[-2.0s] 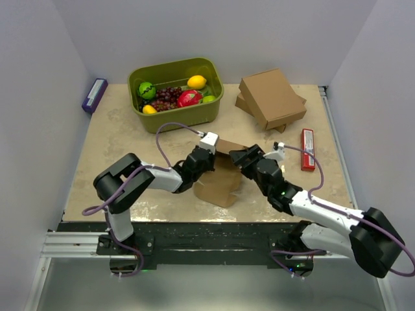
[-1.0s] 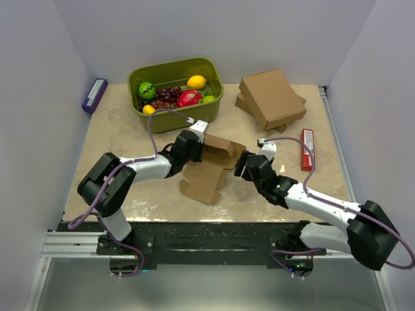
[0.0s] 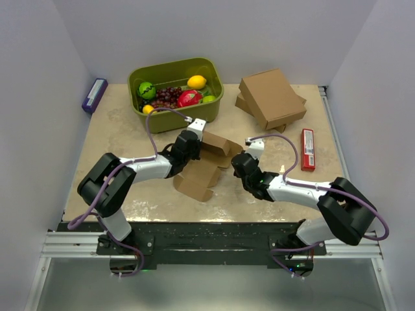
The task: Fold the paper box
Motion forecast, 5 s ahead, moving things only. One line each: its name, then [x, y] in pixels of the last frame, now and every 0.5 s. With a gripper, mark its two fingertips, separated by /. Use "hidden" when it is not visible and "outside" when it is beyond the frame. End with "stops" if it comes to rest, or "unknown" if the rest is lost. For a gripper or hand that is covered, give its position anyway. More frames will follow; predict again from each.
robot's left gripper: [196, 146]/[197, 146] [194, 148]/[198, 149] [189, 148]/[205, 154] [180, 138]/[197, 144] [188, 119]/[203, 126] [186, 129]/[201, 136] [187, 131]/[201, 138] [178, 140]/[194, 145] [184, 139]/[194, 142] [186, 143]/[194, 145] [189, 146]/[193, 147]
robot's right gripper: [240, 163]/[240, 163] [238, 163]/[241, 163] [232, 158]/[249, 160] [227, 159]/[246, 159] [237, 158]/[247, 158] [242, 151]/[243, 151] [236, 147]/[237, 146] [233, 141]/[249, 133] [210, 138]/[223, 137] [211, 143]/[222, 146] [210, 148]/[220, 151]

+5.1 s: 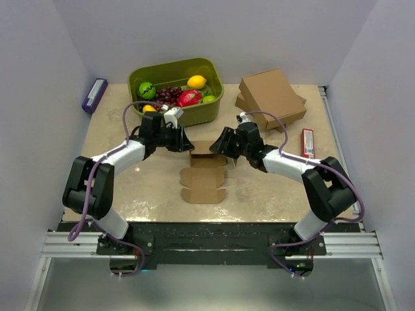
robot's right gripper: [210, 148]/[219, 151] [210, 147]/[214, 149] [209, 146]/[215, 149] [213, 153]/[218, 153] [215, 175]/[218, 175] [222, 178]/[223, 178] [222, 177]/[225, 177] [215, 161]/[223, 160] [223, 157]/[228, 157] [229, 159]/[231, 159] [224, 159]/[227, 159]

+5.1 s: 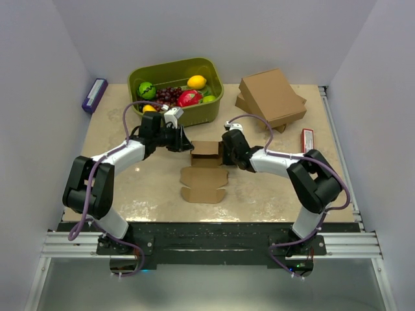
robot's left gripper: [190, 146]/[193, 147] [191, 146]/[193, 147] [191, 146]/[193, 147] [191, 146]/[193, 147] [192, 147]/[194, 147] [193, 147]/[195, 148] [193, 148]/[195, 148] [194, 147]/[197, 148] [194, 146]/[196, 147] [193, 146]/[199, 149] [186, 120]/[202, 128]
robot's right gripper: [223, 158]/[225, 158] [216, 154]/[218, 154] [216, 156]/[218, 155] [217, 154]/[228, 153] [224, 155]/[237, 154] [231, 165]/[242, 165] [233, 170]/[235, 170] [232, 169]/[232, 169] [231, 169]/[231, 169] [237, 163]/[237, 163] [236, 163]/[236, 163]

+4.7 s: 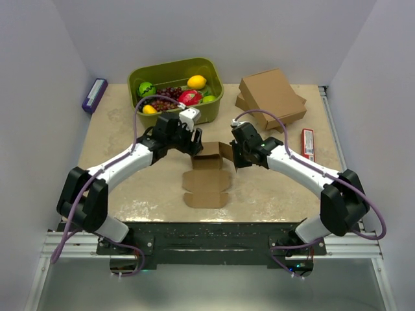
robot's left gripper: [190, 141]/[202, 147] [199, 122]/[212, 130] [215, 175]/[219, 178] [223, 185]/[224, 186] [225, 185]/[225, 185] [226, 185]/[226, 185] [222, 178]/[229, 184] [200, 155]/[210, 161] [187, 148]/[196, 151] [193, 152]/[199, 153] [195, 152]/[199, 153]
robot's right gripper: [236, 164]/[236, 164] [236, 163]/[237, 163] [236, 163]/[236, 163] [236, 163]/[236, 163] [235, 164]/[235, 164] [230, 171]/[230, 171] [232, 170]/[232, 170] stops

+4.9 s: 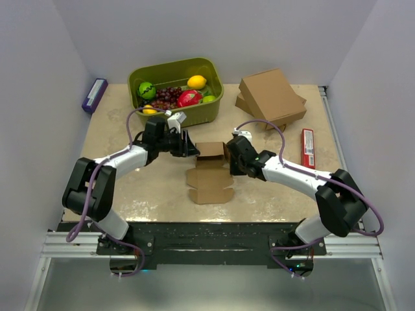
robot's right gripper: [233, 169]/[233, 169] [227, 169]/[227, 169] [219, 167]/[220, 167] [216, 156]/[232, 156] [232, 163]/[246, 162] [221, 165]/[233, 161] [218, 160]/[229, 156] [215, 157]/[228, 152] [212, 154]/[224, 149] [217, 150]/[223, 148] [221, 147]/[222, 147]

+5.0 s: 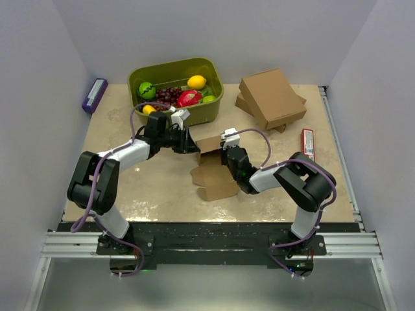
brown paper box: [214, 168] [213, 167] [213, 168] [212, 169] [212, 172] [212, 174] [210, 173] [209, 171] [218, 174] [230, 183] [232, 184]
robot's left gripper: [198, 150]/[200, 150] [198, 148]/[200, 149] [193, 147]/[201, 150] [188, 140]/[201, 147] [185, 144]/[201, 153] [191, 151]/[202, 155] [194, 151]/[195, 151] [193, 149]/[195, 149] [189, 150]/[205, 157] [192, 137]/[207, 149] [188, 141]/[202, 151]
robot's right gripper: [221, 147]/[222, 147] [222, 146]/[223, 146] [223, 146]/[224, 146] [219, 147]/[220, 146] [220, 149]/[221, 149] [220, 151]/[221, 150] [221, 150]/[222, 150] [222, 148]/[223, 148] [228, 148]/[229, 148] [232, 156]/[233, 156] [221, 160]/[234, 153]

